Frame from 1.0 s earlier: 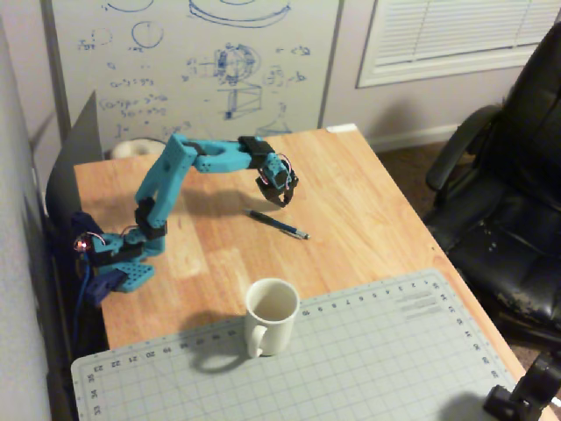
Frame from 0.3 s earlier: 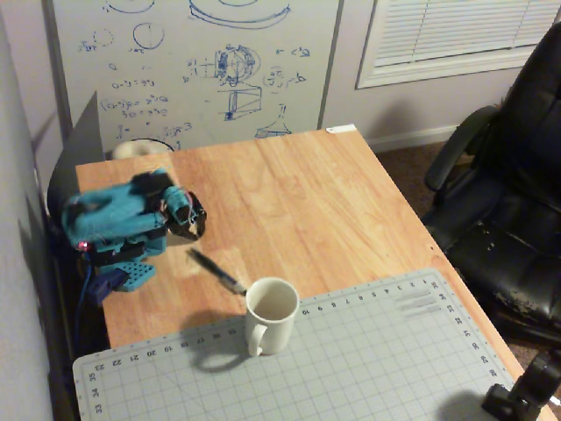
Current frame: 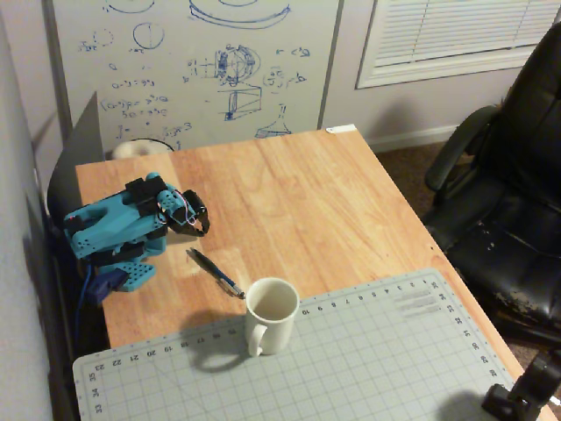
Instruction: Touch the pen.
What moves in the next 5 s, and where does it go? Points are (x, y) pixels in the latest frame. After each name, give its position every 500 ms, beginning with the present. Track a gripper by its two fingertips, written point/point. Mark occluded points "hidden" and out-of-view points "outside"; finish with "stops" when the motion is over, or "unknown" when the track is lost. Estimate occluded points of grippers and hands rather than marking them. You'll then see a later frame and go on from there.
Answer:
dark blue pen: (216, 273) (215, 275) (215, 275) (215, 275) (215, 275) (215, 275) (217, 272) (222, 268) stops
robot gripper: (200, 235)/(205, 234) (200, 235)/(205, 234) (211, 215)/(216, 211) (226, 218)/(230, 215) (225, 253)/(230, 252) (216, 268)/(221, 268) (215, 270)/(220, 271) (214, 269)/(219, 269) (221, 263)/(226, 263) stops

